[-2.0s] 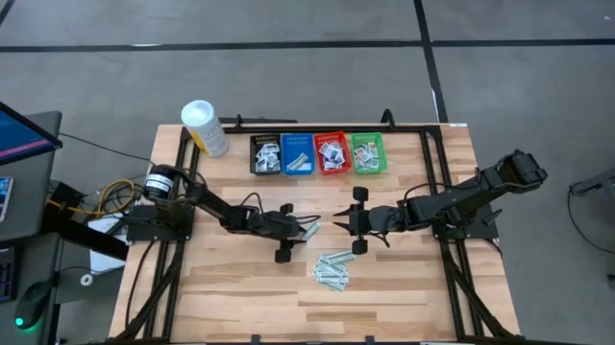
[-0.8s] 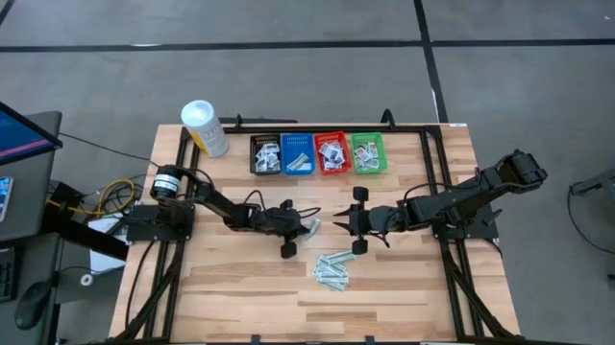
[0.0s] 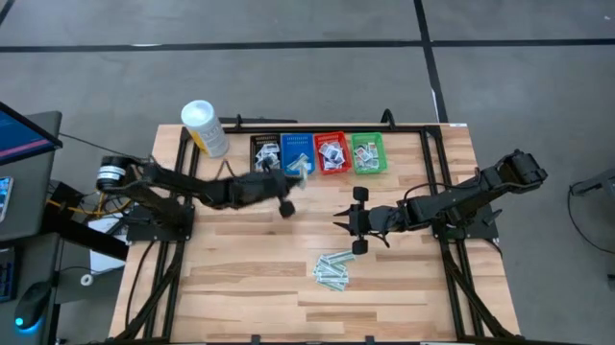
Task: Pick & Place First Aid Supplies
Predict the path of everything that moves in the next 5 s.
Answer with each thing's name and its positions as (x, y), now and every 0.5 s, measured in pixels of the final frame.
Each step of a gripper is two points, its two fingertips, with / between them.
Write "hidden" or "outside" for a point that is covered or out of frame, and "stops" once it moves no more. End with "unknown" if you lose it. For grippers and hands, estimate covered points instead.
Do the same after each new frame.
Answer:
wrapped bandage: (303, 176) (301, 167) (300, 157) (300, 155) (300, 157) stops
robot's left gripper: (303, 180)/(303, 181) (294, 149)/(294, 150) (296, 149)/(296, 150) (294, 147)/(298, 153) (308, 176)/(310, 184) (314, 202)/(314, 210) stops
robot's right gripper: (334, 222)/(334, 216) (334, 222)/(334, 216) (334, 220)/(334, 214) (334, 220)/(334, 214) (348, 251)/(346, 246) (349, 254)/(348, 249) (347, 258)/(346, 252) (347, 261)/(344, 251) (349, 261)/(346, 246) (350, 252)/(349, 246) (348, 249)/(348, 246)

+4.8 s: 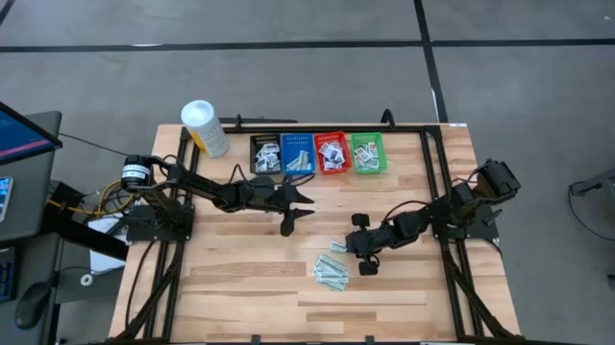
wrapped bandage: (342, 248) (337, 246) (328, 224) (322, 207) (320, 203) (321, 202) (315, 192) (309, 182) (304, 172) (298, 165) (292, 159)
robot's left gripper: (314, 203)/(314, 212) (313, 203)/(314, 212) (312, 200)/(314, 207) (312, 199)/(314, 206) (312, 200)/(314, 206) (313, 200)/(313, 200) (312, 200)/(312, 200) (310, 195)/(310, 195) (301, 176)/(301, 176) (287, 152)/(287, 152) (282, 160)/(282, 160)
robot's right gripper: (349, 250)/(348, 247) (342, 246)/(342, 244) (332, 223)/(332, 221) (326, 208)/(326, 205) (324, 204)/(325, 202) (324, 204)/(325, 202) (322, 211)/(323, 202) (321, 216)/(323, 201) (321, 216)/(323, 201) (320, 216)/(323, 201) (317, 209)/(321, 195)

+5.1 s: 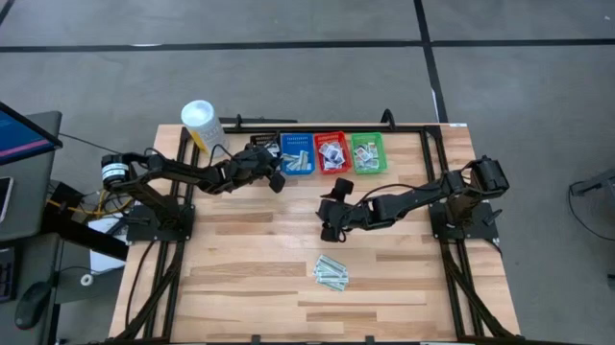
wrapped bandage: (332, 263) (332, 263) (332, 263) (332, 263) (332, 263) (331, 261) (329, 258) (327, 253) (320, 249) (313, 236) (308, 219)
pair of wrapped bandages: (330, 267) (330, 267) (330, 267) (330, 267) (330, 267) (329, 264) (329, 259) (327, 254) (319, 250) stops
robot's left gripper: (283, 159)/(283, 159) (284, 157)/(286, 161) (284, 159)/(290, 166) (295, 190)/(298, 197) (298, 205)/(300, 213) (298, 208)/(301, 215) stops
robot's right gripper: (316, 210)/(321, 196) (316, 214)/(319, 200) (317, 220)/(319, 205) (322, 251)/(318, 236) (321, 261)/(315, 247) (322, 259)/(318, 251) (321, 251)/(320, 250) (317, 245)/(317, 245) (315, 246)/(315, 246) (310, 217)/(310, 217) (305, 203)/(305, 203)

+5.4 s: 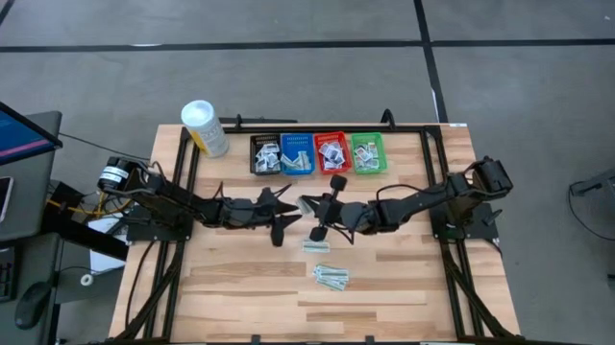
wrapped bandage: (305, 206) (304, 203) (303, 201) (300, 197) (299, 196) (296, 168) (299, 153) stops
robot's left gripper: (299, 208)/(301, 216) (299, 195)/(302, 201) (301, 198)/(301, 198) (301, 198)/(301, 198) (300, 199)/(300, 199) (295, 176)/(295, 176) (296, 158)/(296, 158) (298, 164)/(298, 164) (297, 160)/(300, 164) (304, 178)/(307, 184) (310, 206)/(311, 213)
robot's right gripper: (303, 196)/(303, 196) (301, 196)/(301, 196) (301, 195)/(301, 195) (302, 196)/(303, 192) (309, 193)/(316, 179) (316, 185)/(323, 172) (313, 183)/(318, 170) (312, 181)/(318, 168) (313, 181)/(318, 168) (315, 222)/(315, 207) (320, 257)/(314, 242)

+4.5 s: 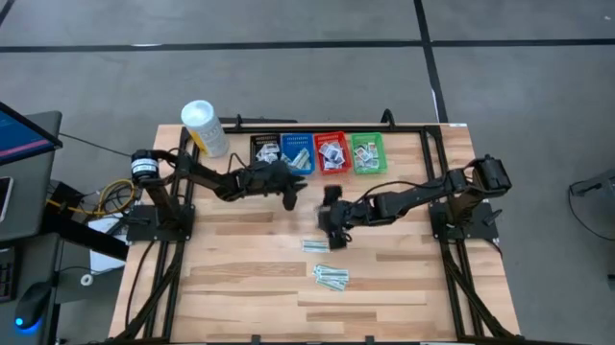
pair of wrapped bandages: (315, 246) (315, 246) (315, 246) (314, 242) (316, 235) (322, 220) (326, 206) (327, 197) (323, 196) stops
robot's left gripper: (304, 178)/(307, 184) (310, 206)/(311, 213) (310, 211)/(312, 218) (310, 209)/(312, 216) (310, 209)/(312, 216) (309, 210)/(311, 217) (309, 201)/(312, 206) (312, 196)/(315, 200) stops
robot's right gripper: (315, 222)/(315, 207) (320, 257)/(314, 242) (320, 252)/(316, 239) (319, 239)/(318, 234) (319, 236)/(319, 235) (329, 217)/(329, 217) (331, 199)/(331, 199) (330, 199)/(330, 199) (326, 198)/(326, 198) stops

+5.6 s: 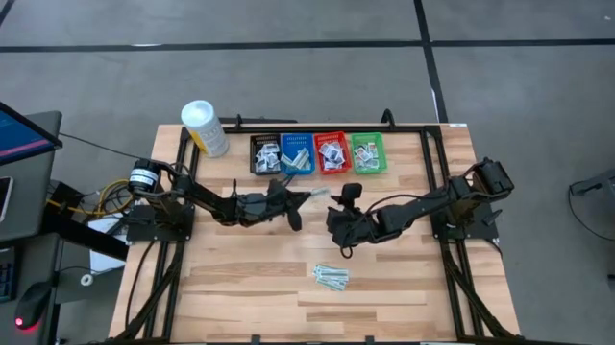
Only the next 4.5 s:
pair of wrapped bandages: (317, 193) (308, 174) (299, 156) stops
robot's left gripper: (311, 194)/(311, 195) (297, 162)/(297, 162) (290, 146)/(292, 147) (295, 156)/(299, 159) (304, 183)/(307, 187) (312, 214)/(314, 220) (314, 219)/(316, 225) stops
robot's right gripper: (329, 205)/(331, 195) (332, 207)/(337, 191) (333, 216)/(338, 200) (335, 237)/(336, 220) (339, 267)/(333, 250) (342, 276)/(338, 259) (343, 273)/(340, 262) (342, 267)/(342, 267) (343, 270)/(342, 266) (341, 273)/(338, 262)

